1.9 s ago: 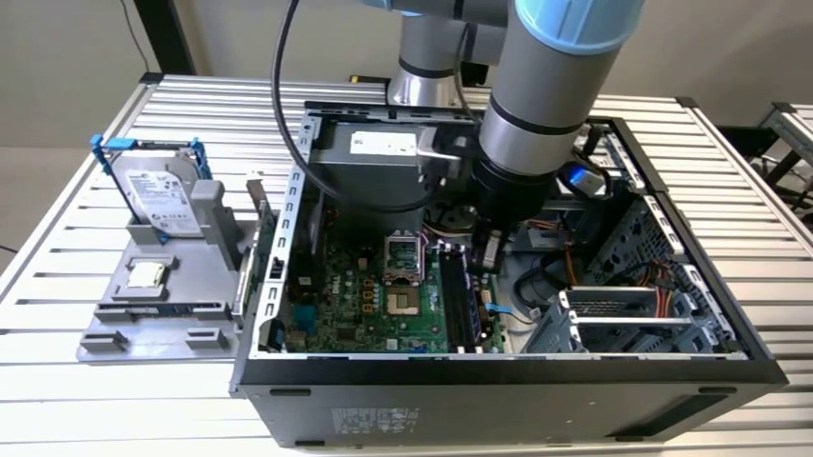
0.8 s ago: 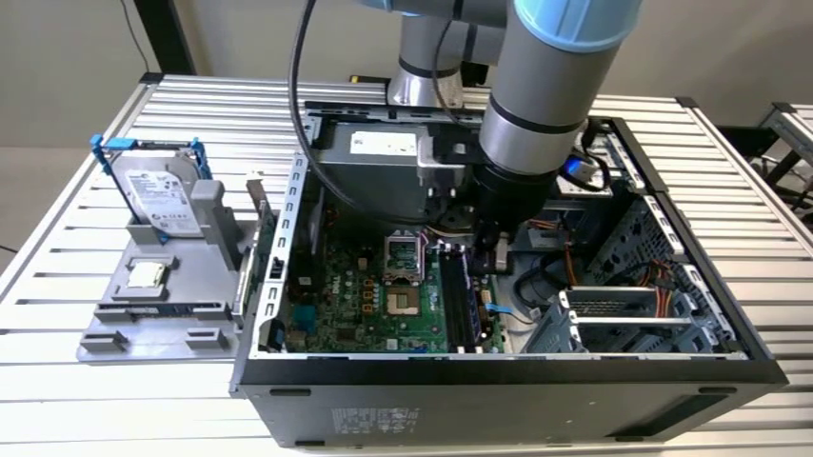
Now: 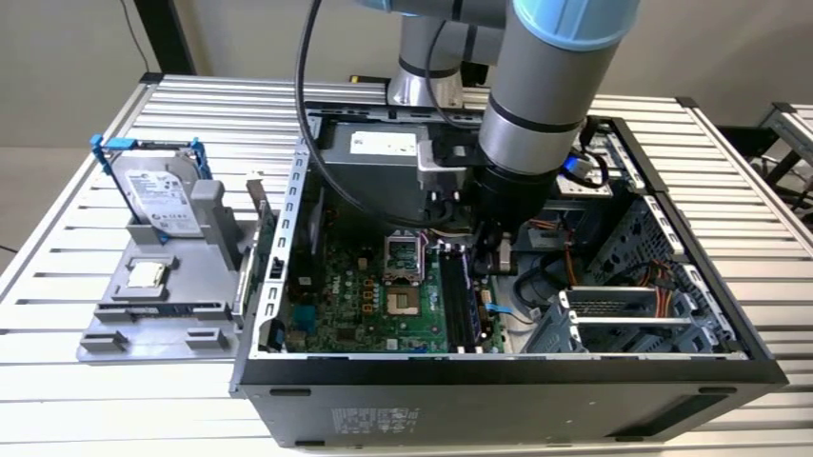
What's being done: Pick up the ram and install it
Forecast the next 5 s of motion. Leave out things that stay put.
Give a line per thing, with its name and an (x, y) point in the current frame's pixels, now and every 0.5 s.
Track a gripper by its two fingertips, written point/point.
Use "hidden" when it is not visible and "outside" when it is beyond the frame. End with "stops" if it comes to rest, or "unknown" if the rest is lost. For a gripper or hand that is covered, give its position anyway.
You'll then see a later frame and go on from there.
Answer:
gripper: (475, 274)/(475, 274) (475, 274)/(475, 274) (475, 276)/(475, 276) (475, 279)/(475, 279) (473, 282)/(473, 282) (473, 283)/(473, 283) (472, 287)/(472, 287) (470, 289)/(470, 289) (472, 283)/(472, 283) (476, 273)/(476, 273) (478, 266)/(478, 266)

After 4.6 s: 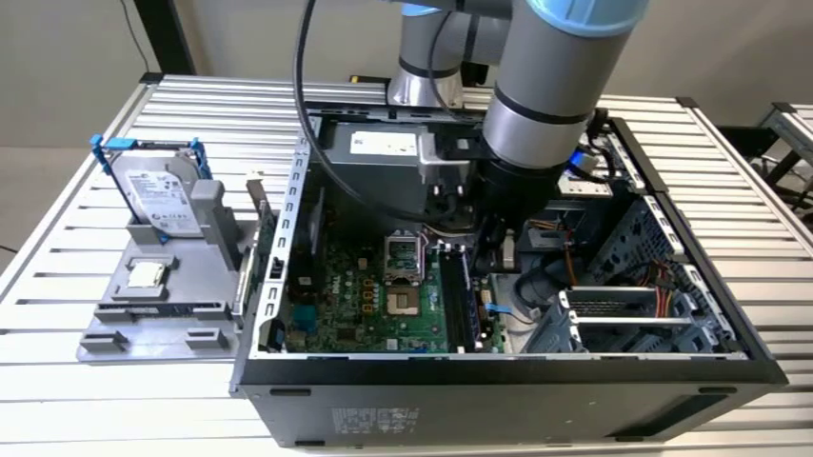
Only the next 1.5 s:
gripper: (477, 272)/(477, 272) (479, 265)/(479, 265) (482, 256)/(482, 256) (482, 255)/(482, 255)

